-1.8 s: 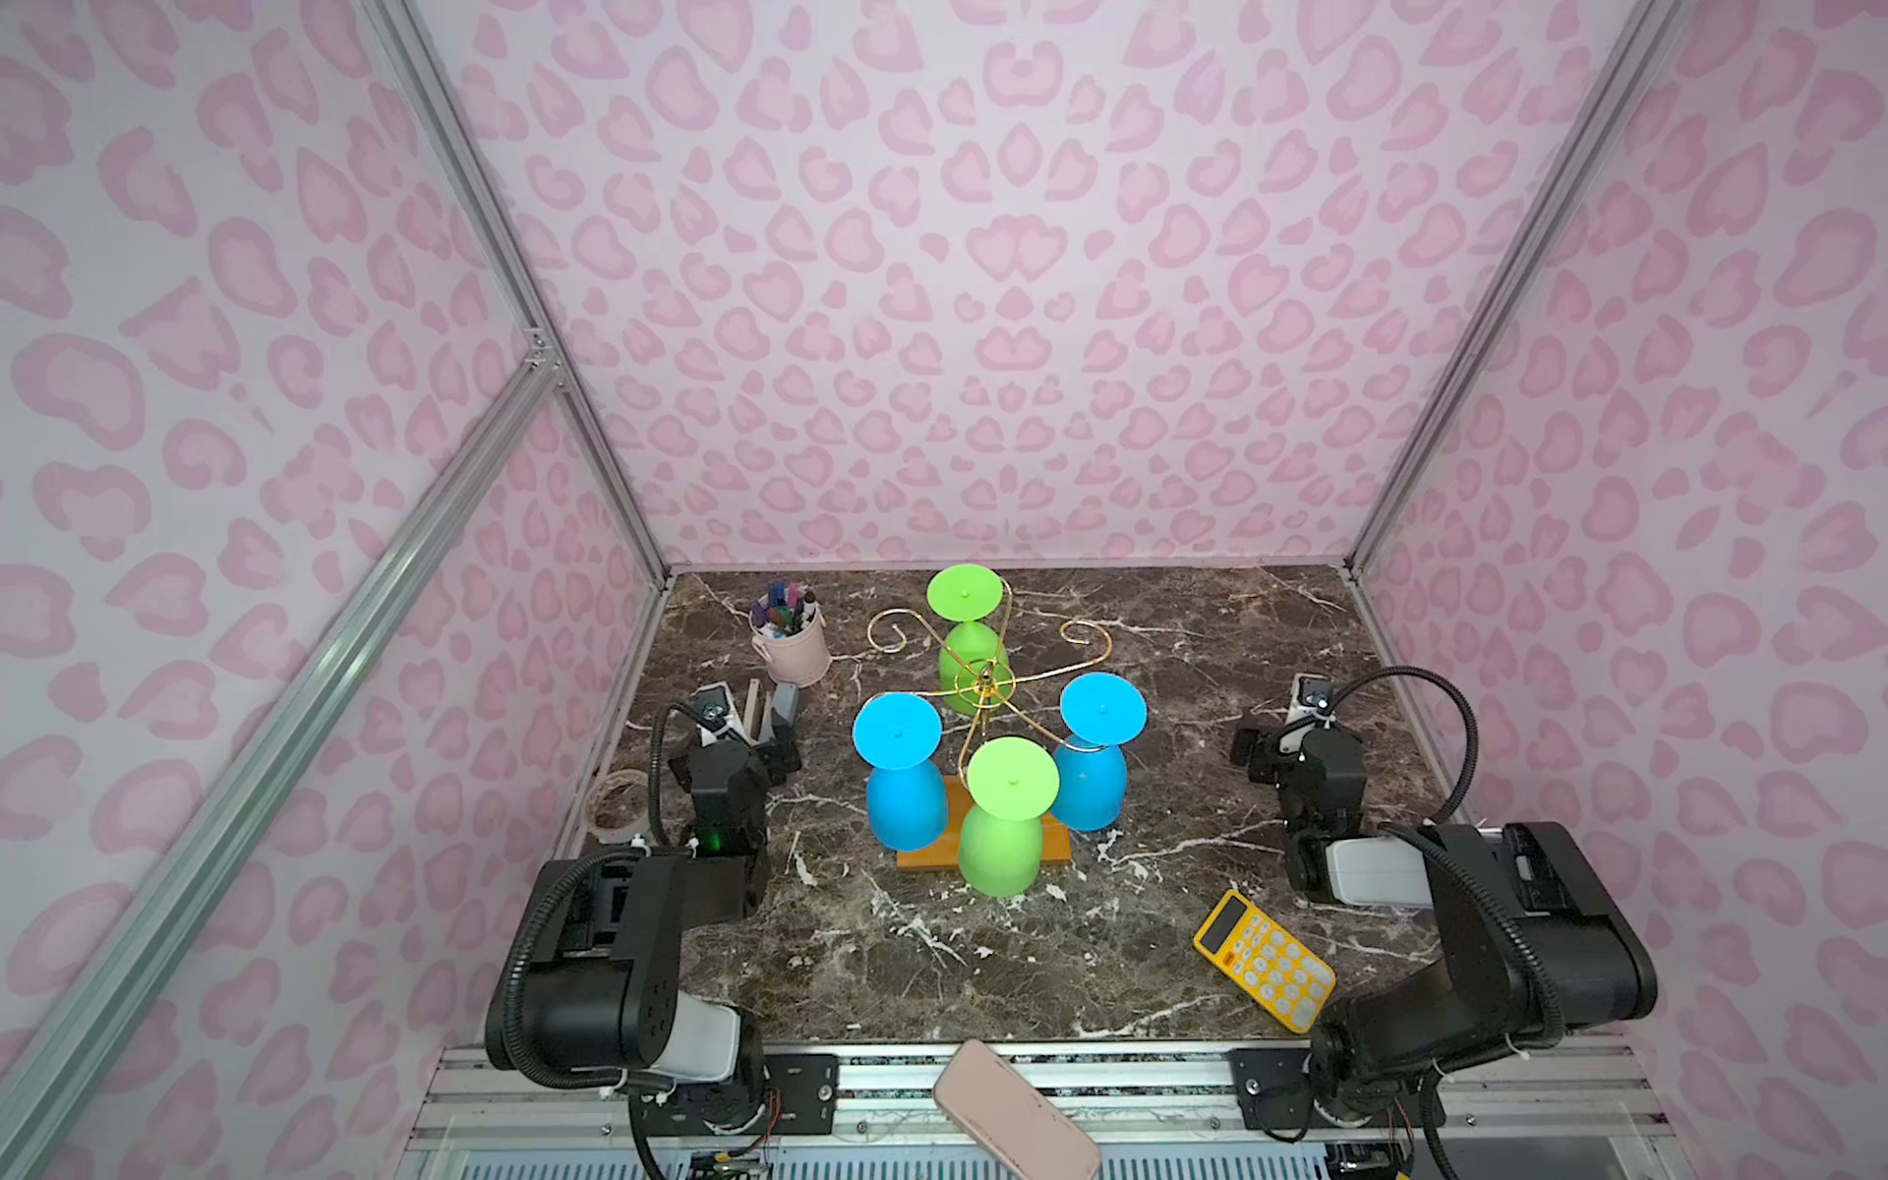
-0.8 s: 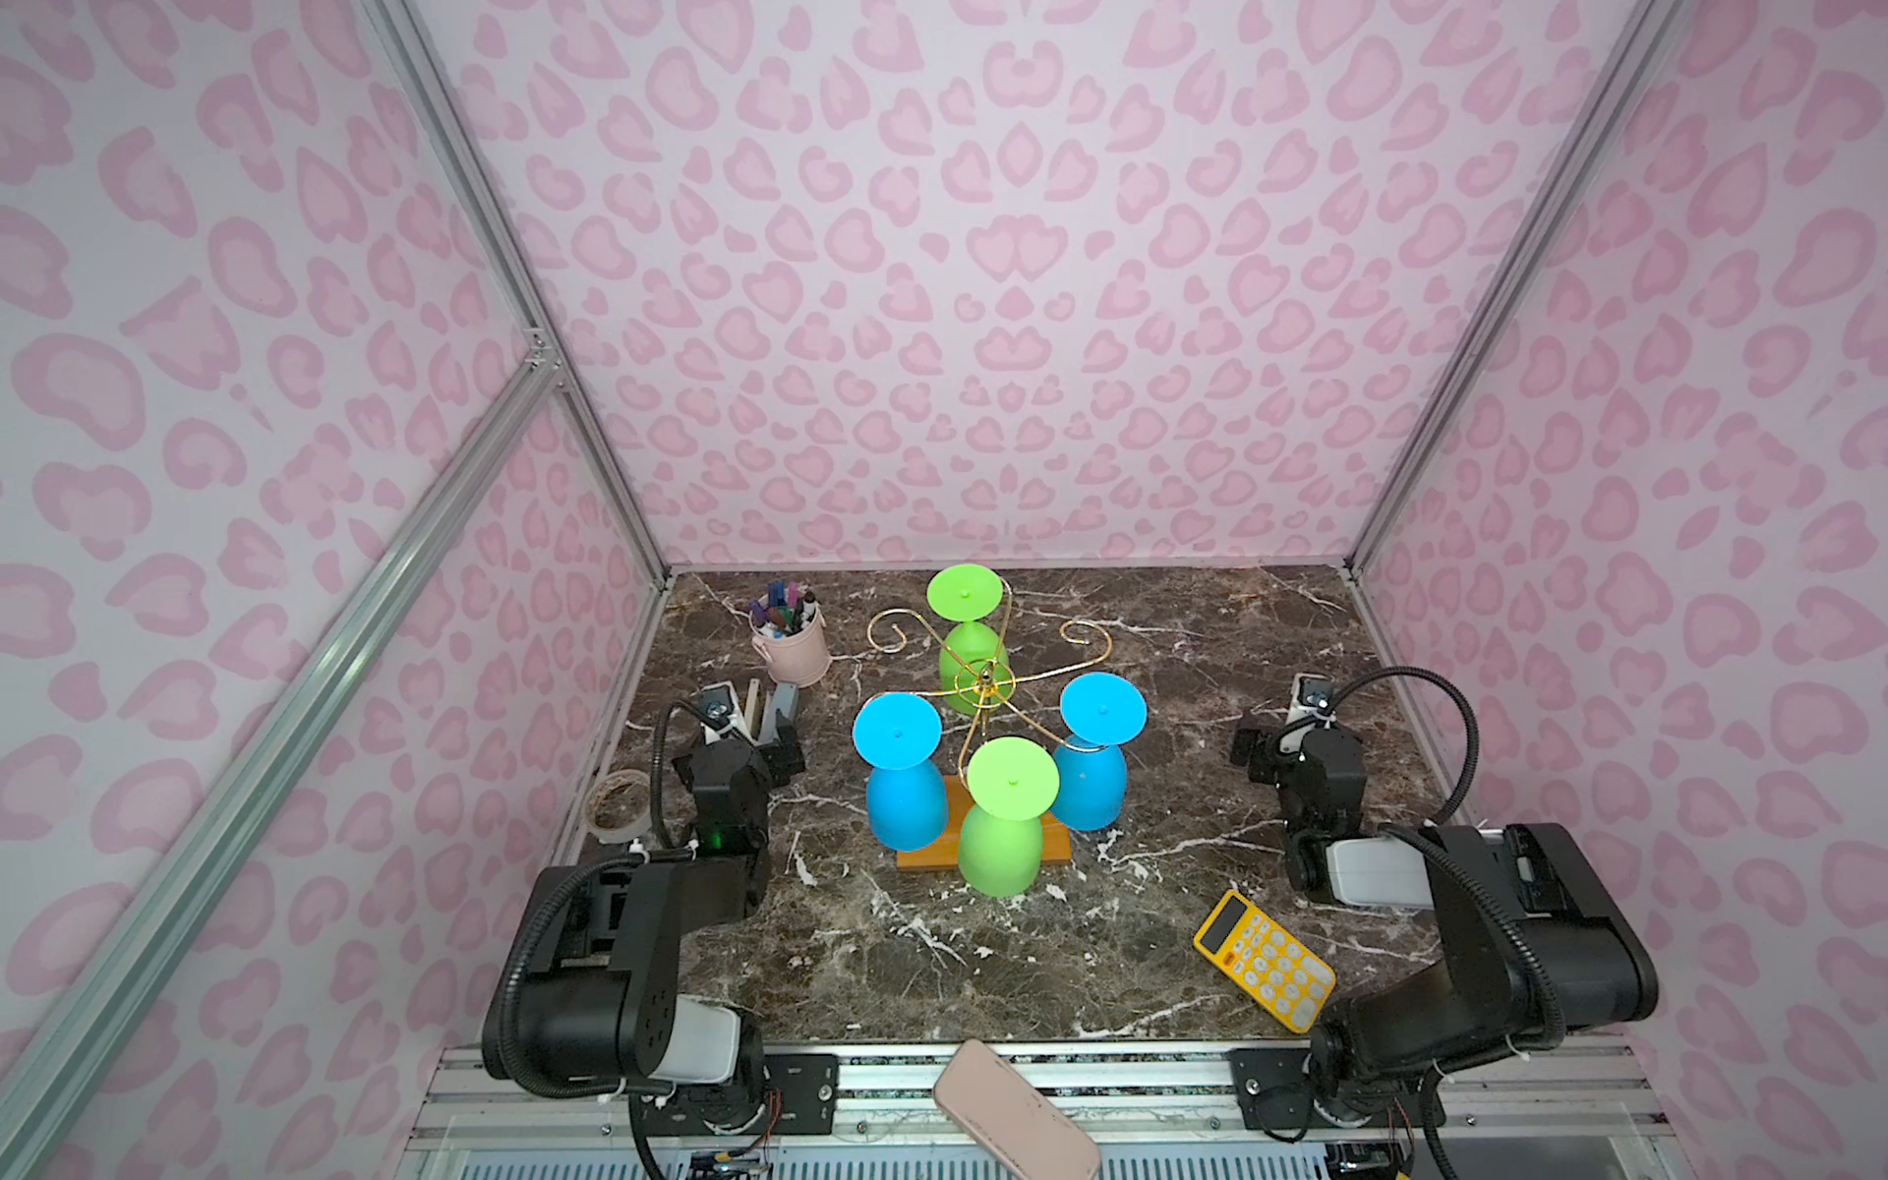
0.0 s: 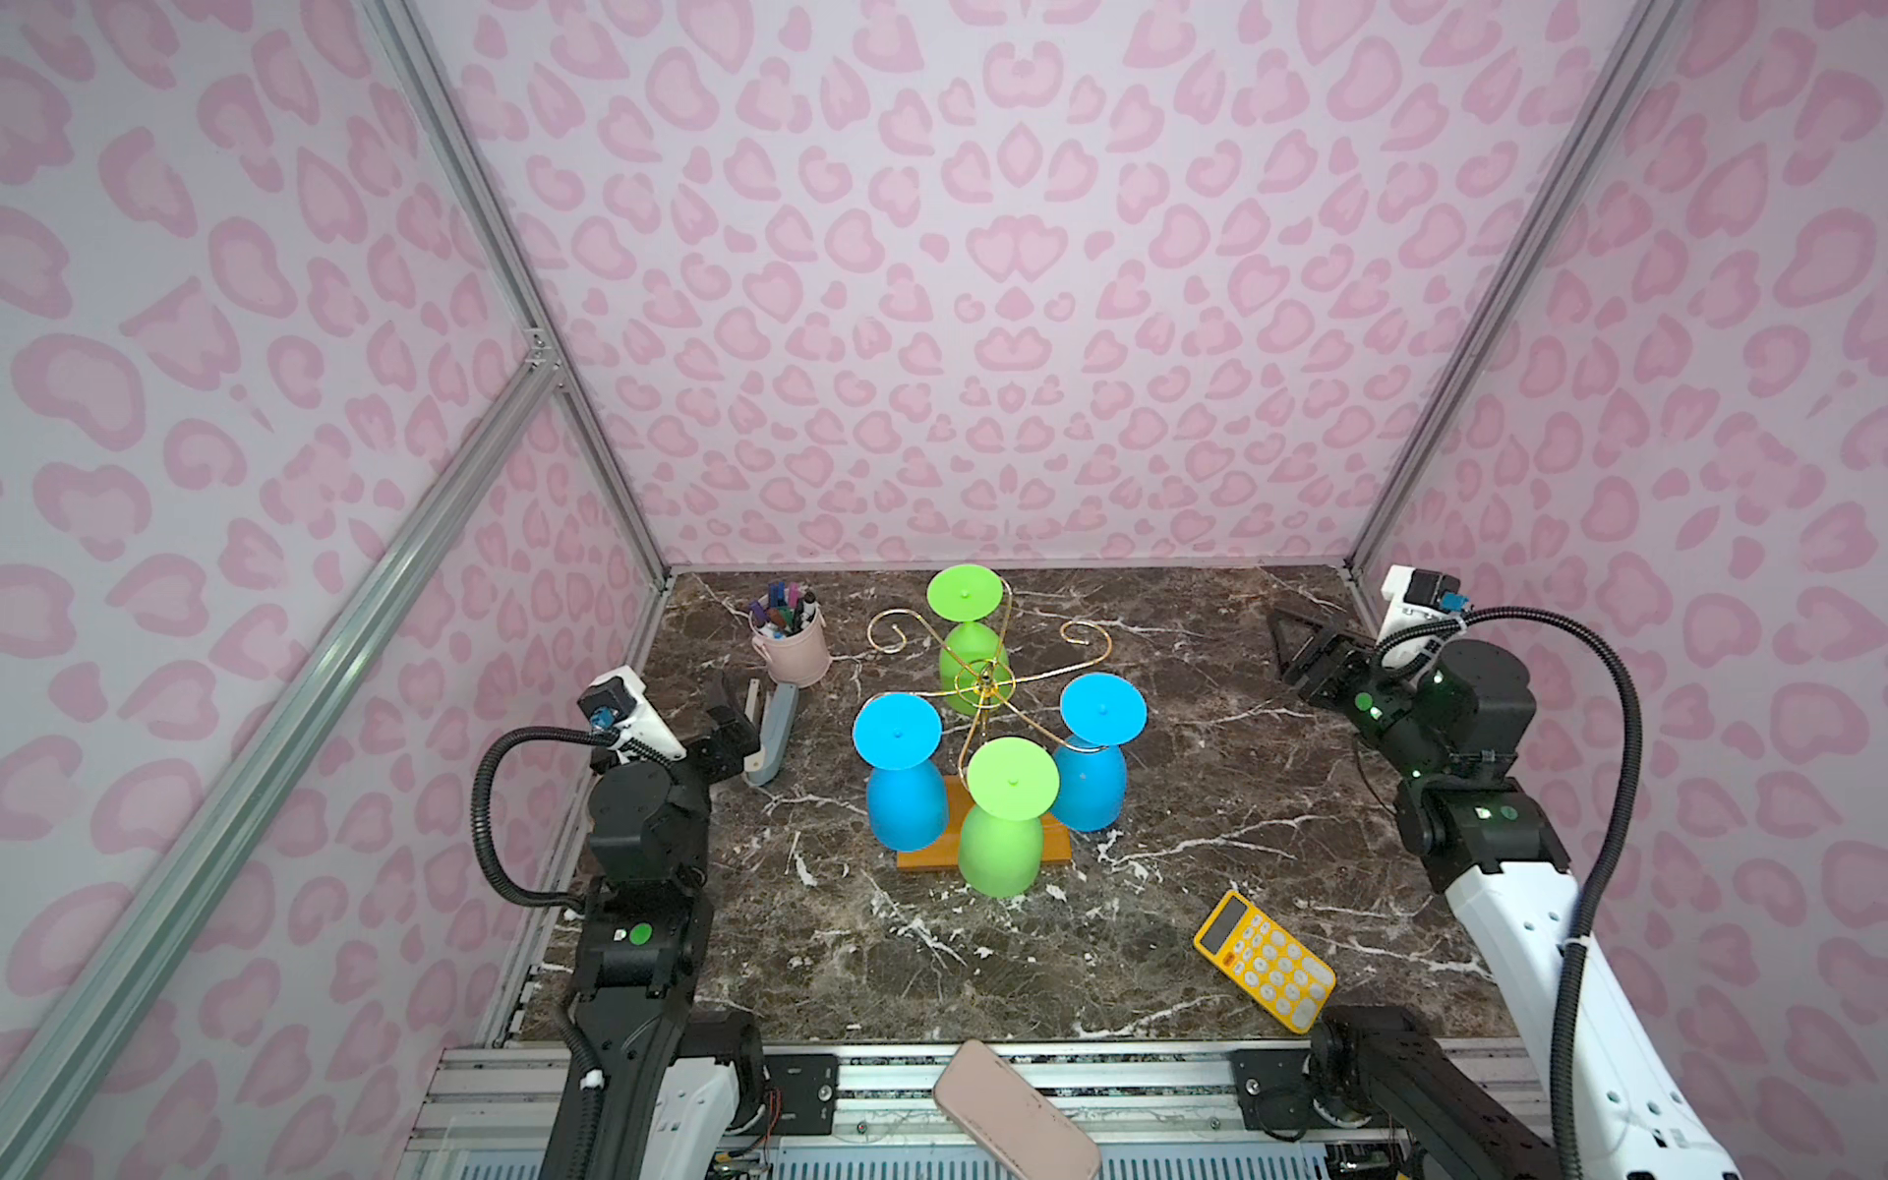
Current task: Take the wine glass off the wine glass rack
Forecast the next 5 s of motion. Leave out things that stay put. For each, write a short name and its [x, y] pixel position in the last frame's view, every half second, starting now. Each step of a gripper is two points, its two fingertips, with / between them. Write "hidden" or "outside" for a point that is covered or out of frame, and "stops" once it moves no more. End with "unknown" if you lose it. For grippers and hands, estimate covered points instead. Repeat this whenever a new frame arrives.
left gripper: [749, 729]/[726, 690] [779, 737]/[761, 681] [785, 728]/[771, 680] [791, 720]/[779, 678] stops
right gripper: [1280, 661]/[1274, 611] [1168, 681]/[1162, 667] [1145, 688]/[1141, 675] [1126, 695]/[1124, 683] [1126, 700]/[1126, 688] [1130, 703]/[1130, 691] [1131, 708]/[1131, 696] [1118, 714]/[1118, 702] [1109, 709]/[1109, 697] stops

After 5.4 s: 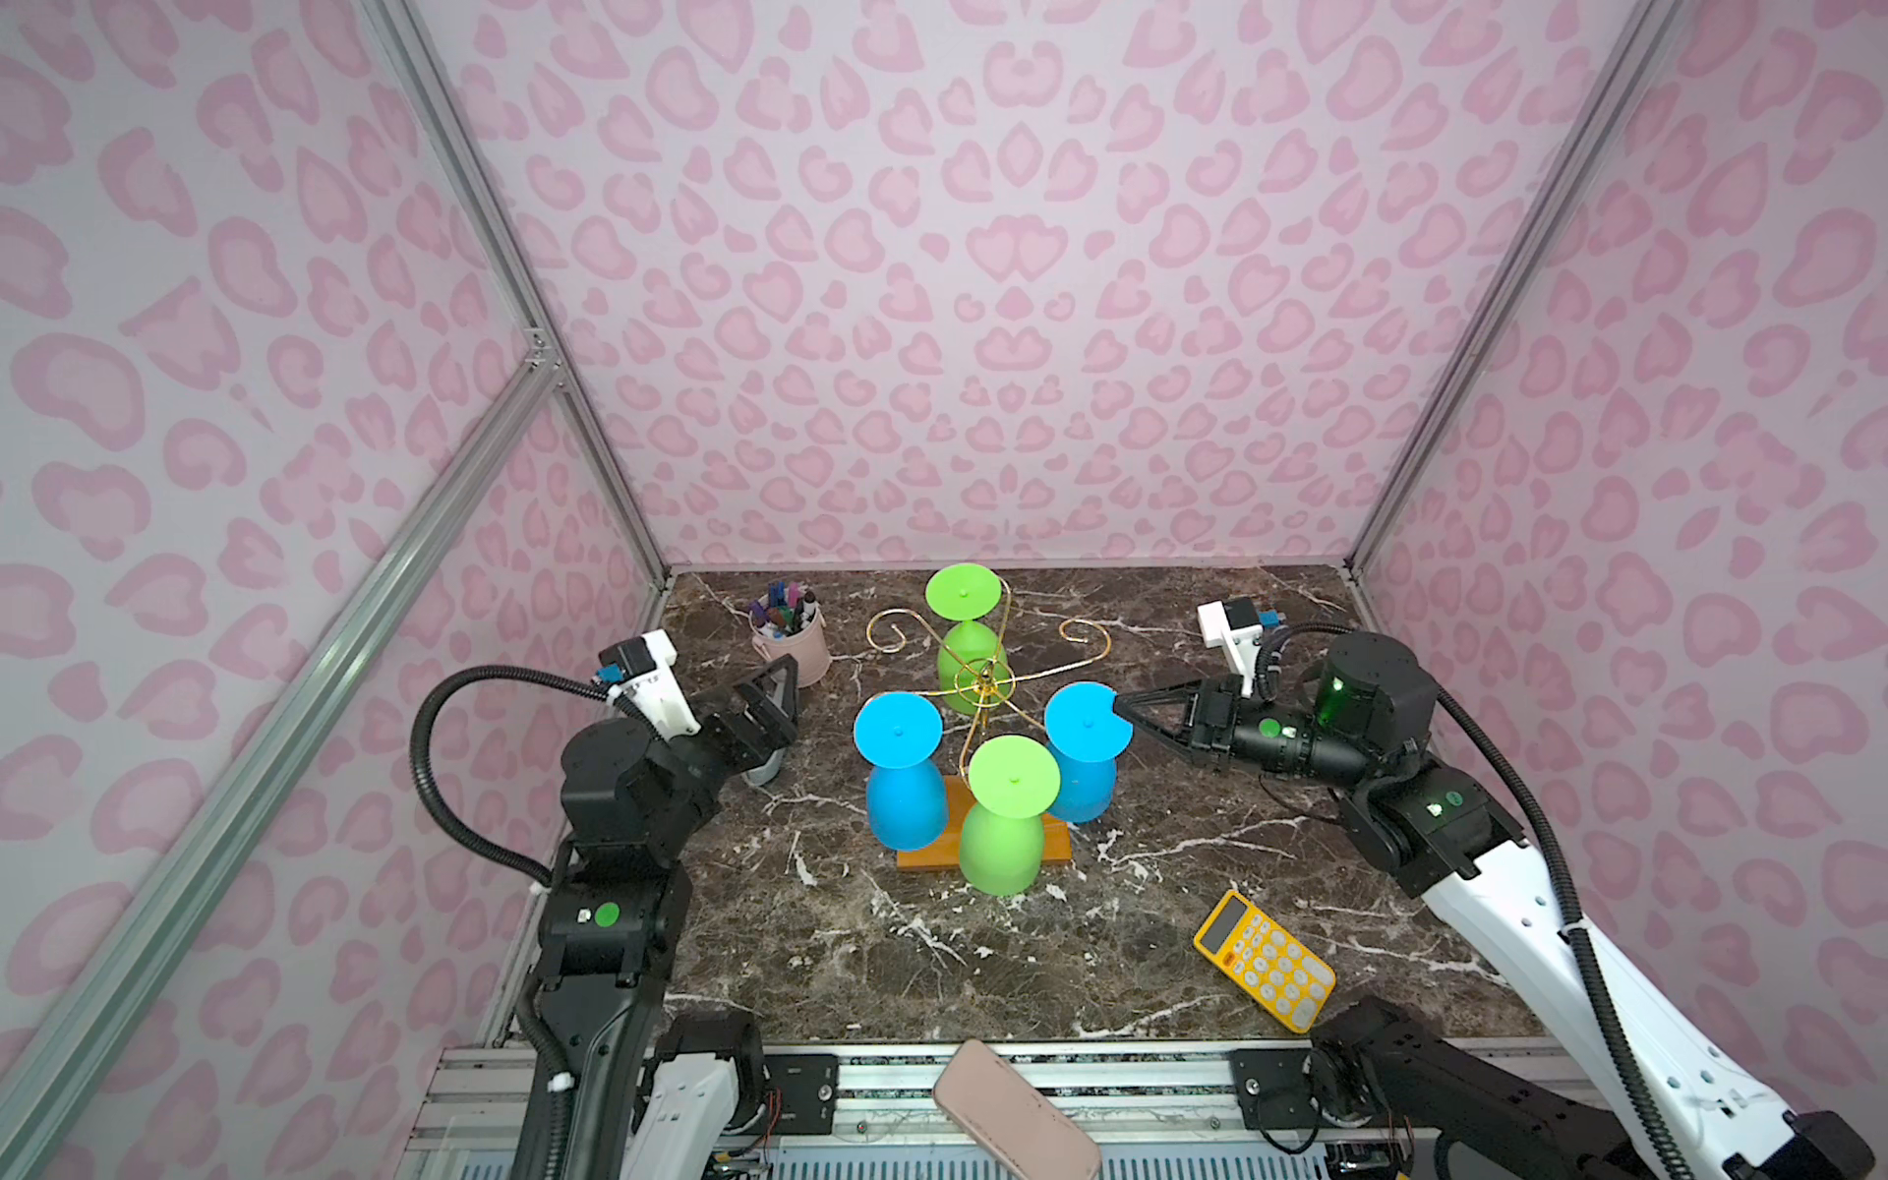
blue wine glass: [1083, 761] [1081, 763] [1079, 764] [1077, 763] [1080, 758] [1077, 758] [1069, 746] [1062, 735] [1089, 705] [1130, 696] [1156, 696]
left gripper: [797, 693]/[791, 655] [841, 655]/[839, 633] [876, 630]/[876, 619] [894, 628]/[894, 617] [894, 625]/[894, 617] [894, 625]/[894, 617] [894, 627]/[894, 618] [894, 628]/[894, 619] [894, 628]/[894, 619] [897, 625]/[897, 614] [855, 640]/[853, 628]
right gripper: [1115, 708]/[1115, 696] [1115, 708]/[1115, 698] [1114, 709]/[1114, 699] [1112, 710]/[1112, 699] [1112, 708]/[1112, 699] [1106, 708]/[1106, 699] [1099, 698]/[1099, 689] [1091, 687]/[1091, 678] [1121, 658]/[1121, 649] [1168, 655]/[1168, 643] [1189, 655]/[1189, 646]

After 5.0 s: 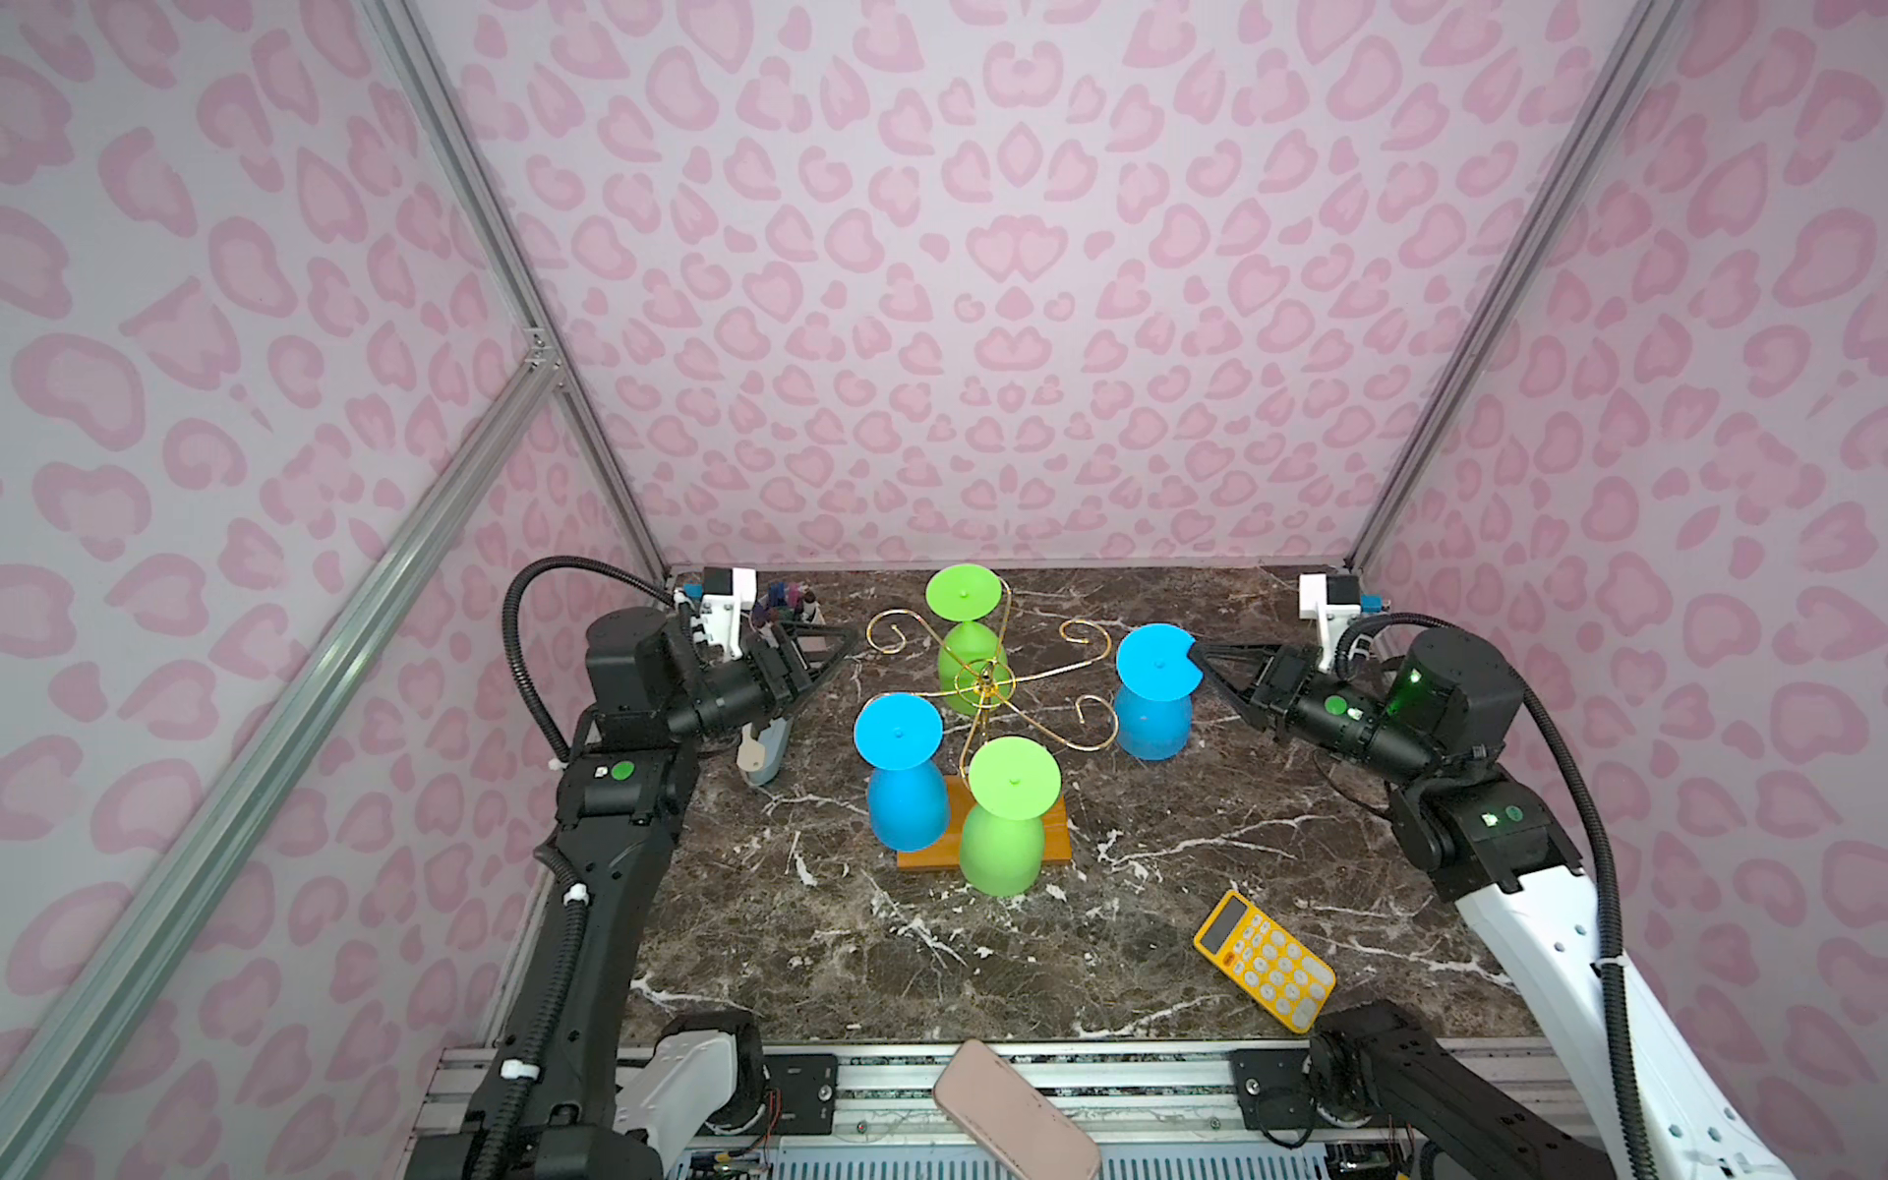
blue wine glass: [1156, 696] [1183, 658] [1174, 598] [1141, 569] [1107, 584] [1103, 586] [1106, 582] [1113, 573] [1118, 552] stops
left gripper: [855, 640]/[853, 628] [814, 622]/[811, 611] [888, 598]/[885, 585] [993, 575]/[991, 561] [1076, 564]/[1076, 552] [1100, 574]/[1100, 562] [1104, 578]/[1104, 567] [1106, 567]/[1106, 558] [1106, 545]/[1106, 534] stops
right gripper: [1189, 655]/[1189, 646] [1211, 621]/[1211, 610] [1204, 573]/[1205, 561] [1174, 550]/[1176, 538] [1138, 562]/[1141, 550] [1132, 562]/[1135, 550] [1132, 560]/[1135, 548] [1146, 578]/[1160, 559] [1185, 669]/[1252, 619] [1153, 684]/[1239, 640] [1122, 652]/[1201, 585]

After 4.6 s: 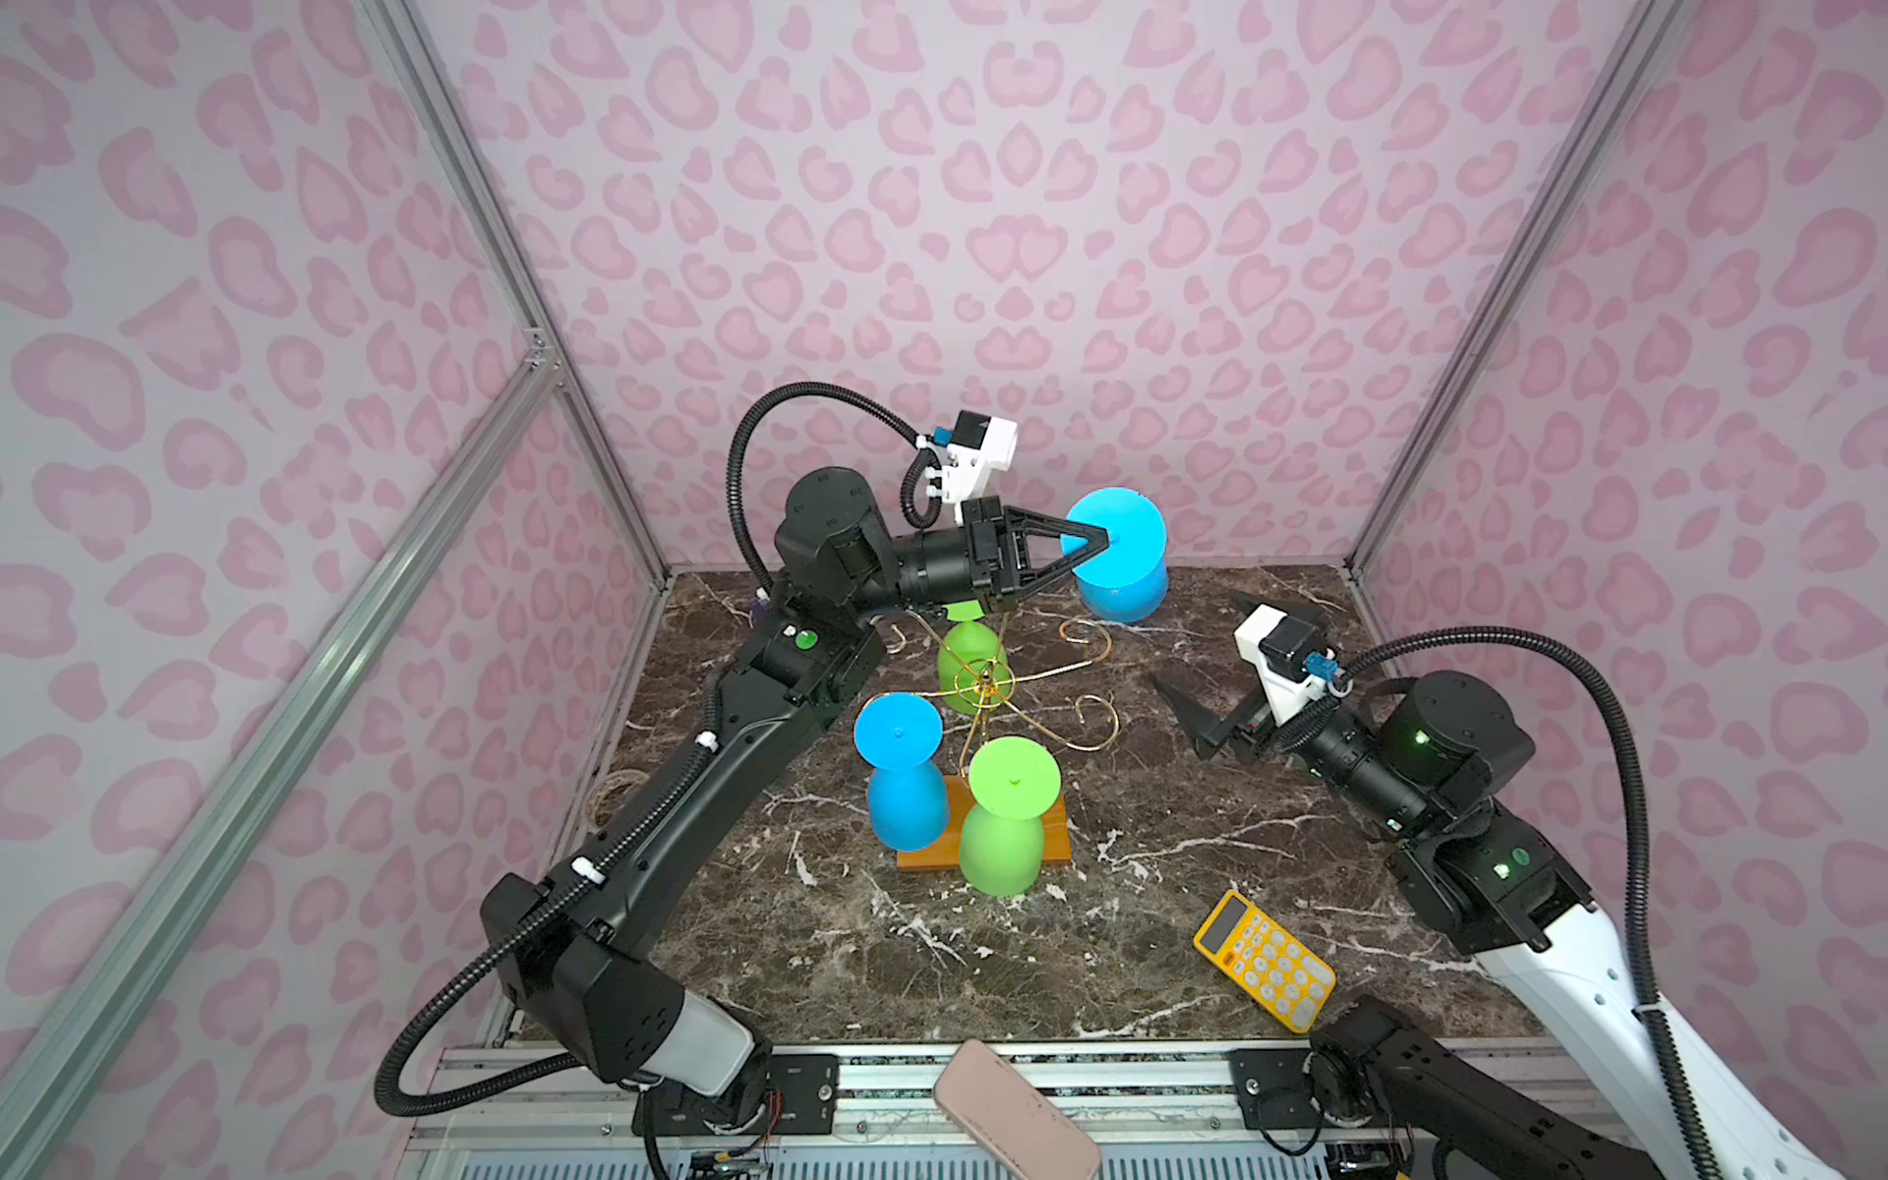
blue wine glass: [1118, 560] [1122, 558] [1124, 558] [1122, 559] [1121, 560] [1121, 558] [1121, 559] [1120, 558] [1125, 546] [1141, 525] [1170, 529]
left gripper: [1109, 543]/[1109, 531] [1109, 539]/[1109, 527] [1109, 537]/[1109, 525] [1107, 540]/[1107, 529] [1105, 543]/[1105, 531] [1104, 543]/[1104, 531] [1103, 543]/[1103, 531] [1102, 540]/[1102, 530] [1087, 530]/[1087, 514] [1055, 514]/[1052, 480] [999, 502]/[993, 466]
right gripper: [1148, 678]/[1233, 634] [1116, 645]/[1193, 573] [1098, 621]/[1172, 536] [1091, 605]/[1165, 525] [1090, 599]/[1163, 526] [1093, 599]/[1164, 533] [1096, 601]/[1165, 537] [1096, 602]/[1164, 537] [1100, 590]/[1168, 530] [1115, 569]/[1181, 512] [1139, 567]/[1198, 519]

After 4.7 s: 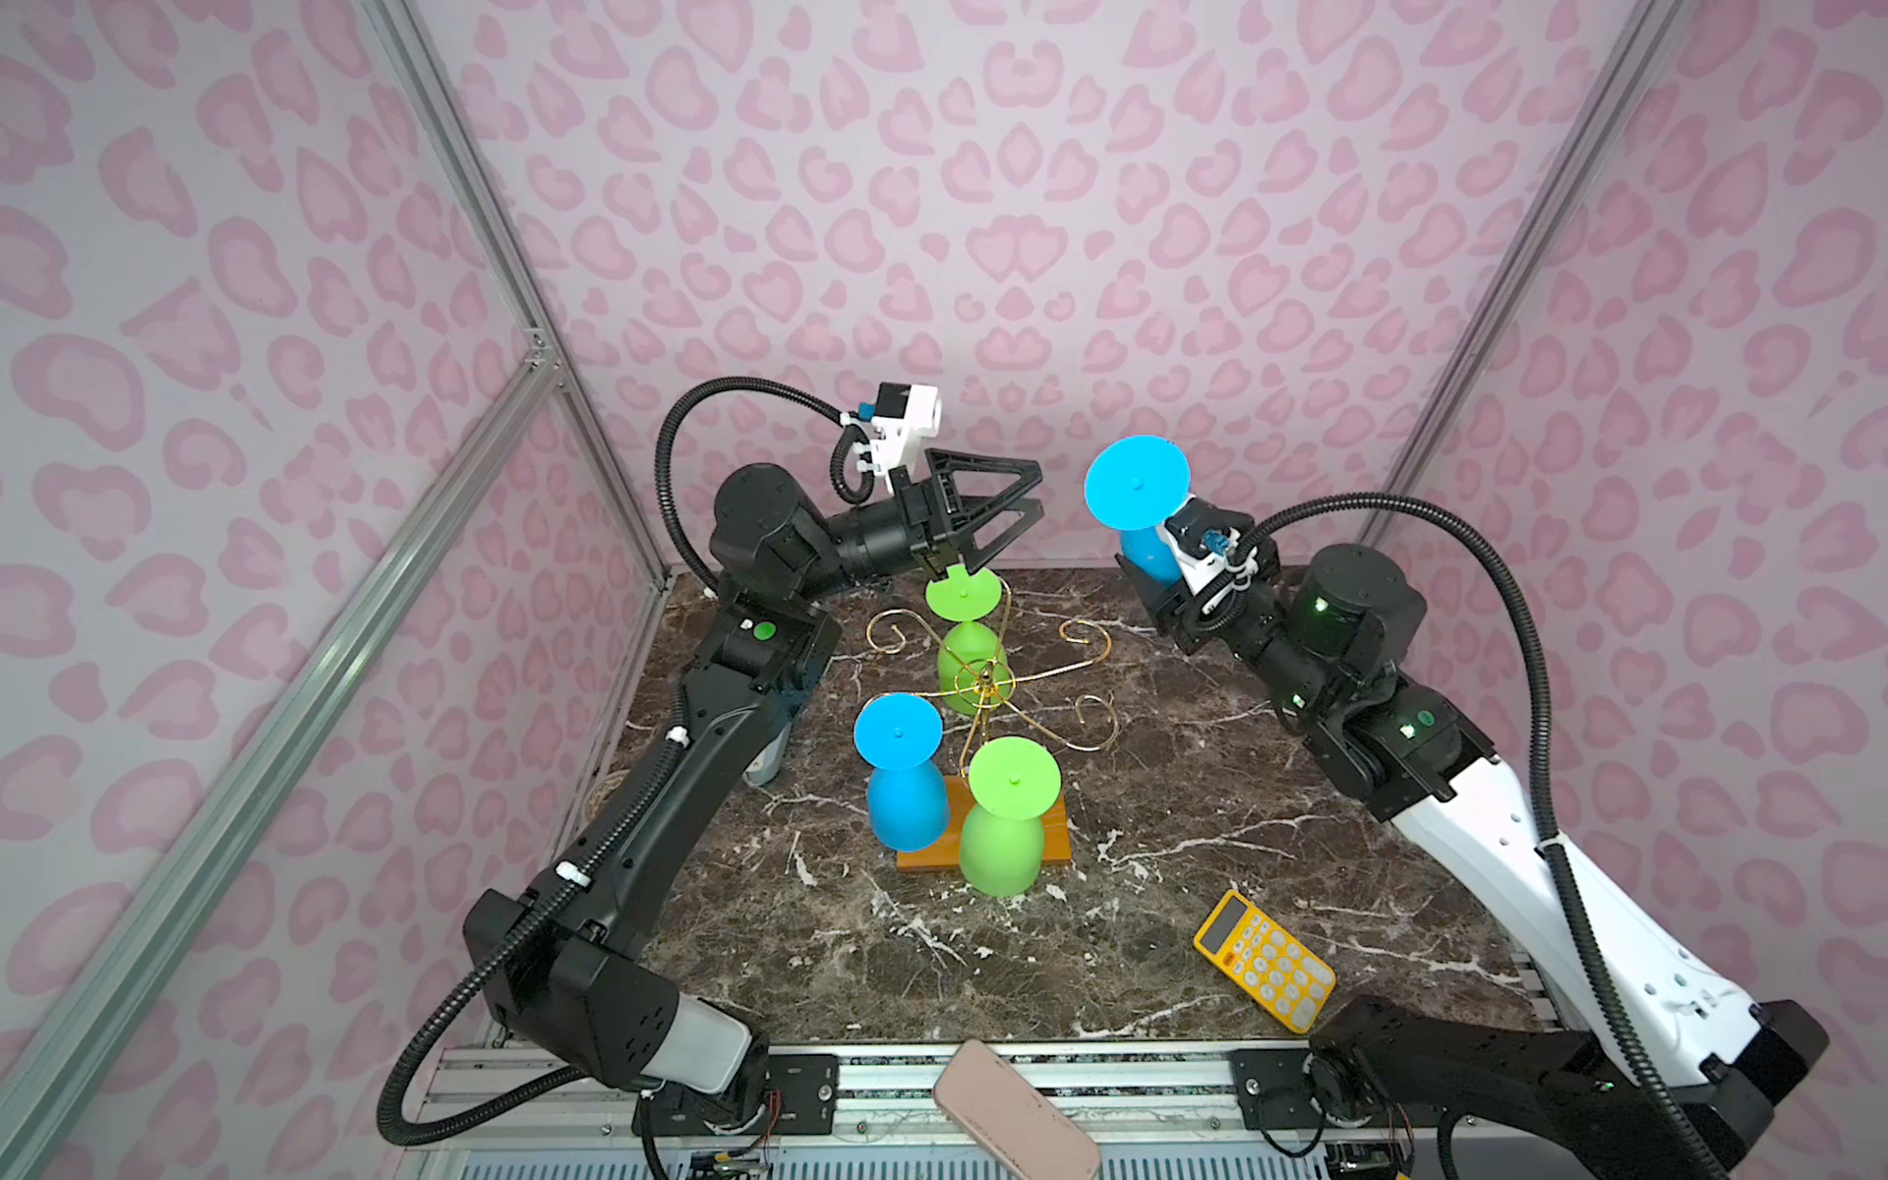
blue wine glass: [1148, 516] [1185, 538] [1222, 559] [1239, 579] [1224, 596] [1210, 613] [1185, 613] [1174, 619] [1196, 568] [1208, 538] [1191, 543]
left gripper: [1041, 507]/[1038, 466] [970, 498]/[964, 466] [898, 489]/[889, 466] [854, 492]/[841, 473] [849, 511]/[836, 492] [845, 530]/[830, 510] [842, 542]/[826, 520] [847, 553]/[825, 531] [970, 576]/[965, 555] [1083, 593]/[1078, 577] [1129, 577]/[1126, 565]
right gripper: [1121, 560]/[1186, 504] [1151, 572]/[1206, 529] [1180, 583]/[1227, 554] [1199, 600]/[1231, 572] [1201, 623]/[1212, 579] [1203, 647]/[1193, 586] [1173, 650]/[1179, 584] [1154, 653]/[1175, 587] [1173, 615]/[1205, 538] [1184, 593]/[1220, 506] [1172, 599]/[1202, 509]

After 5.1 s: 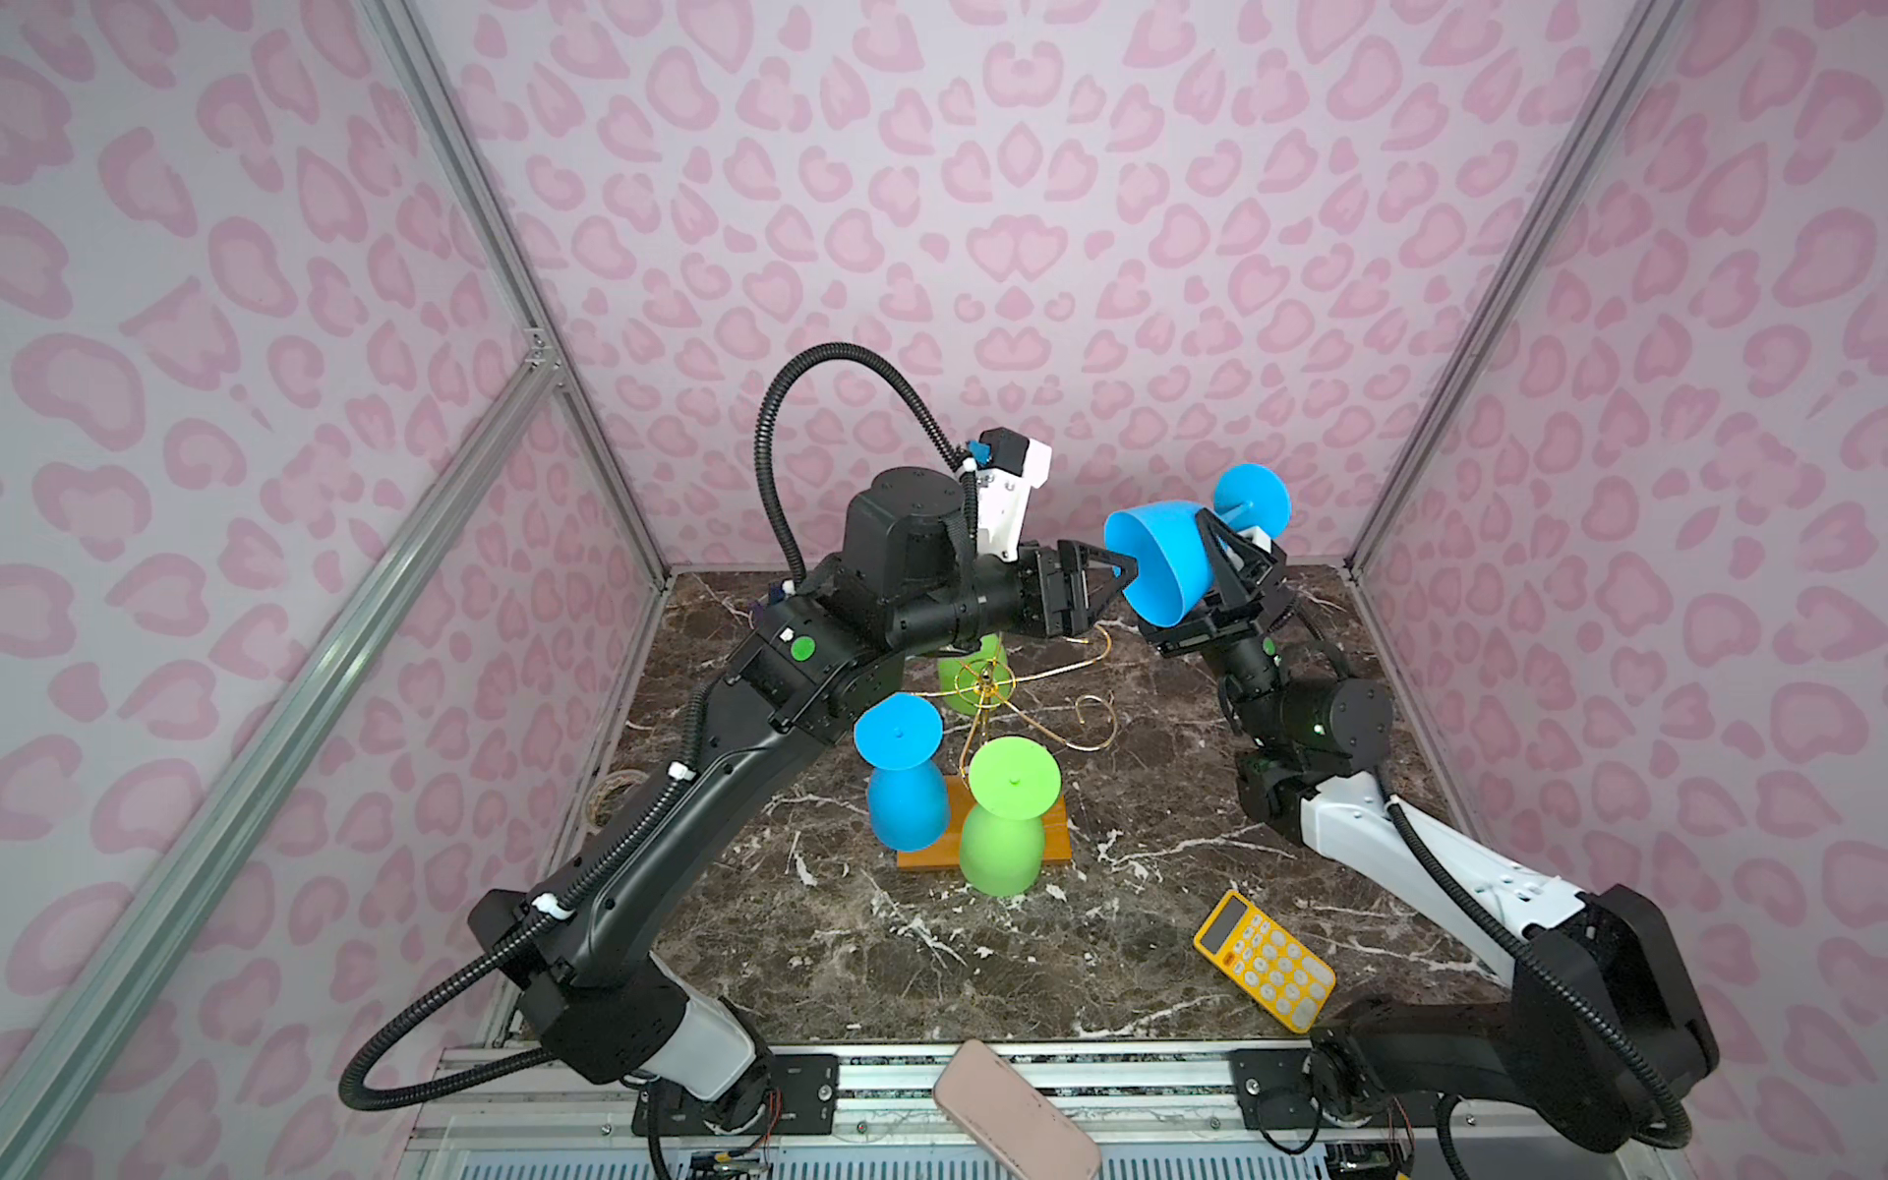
blue wine glass: [1186, 546] [1179, 546] [1176, 545] [1183, 544] [1103, 486] [965, 392] [885, 471] [805, 550] [783, 611] [799, 660] [819, 691]
left gripper: [1136, 572]/[1133, 560] [1136, 564]/[1133, 552] [1134, 558]/[1131, 546] [1127, 560]/[1124, 548] [1043, 518]/[1040, 506] [909, 448]/[906, 434] [835, 516]/[829, 500] [761, 584]/[753, 566] [747, 624]/[741, 607] [774, 647]/[773, 630] [800, 667]/[804, 652]
right gripper: [1168, 602]/[1198, 510] [1162, 602]/[1191, 510] [1156, 603]/[1188, 511] [1152, 608]/[1201, 515] [1185, 608]/[1240, 528] [1242, 605]/[1295, 549] [1244, 613]/[1273, 568] [1247, 622]/[1251, 588] [1243, 629]/[1237, 603] [1235, 636]/[1229, 614] [1233, 638]/[1227, 620]

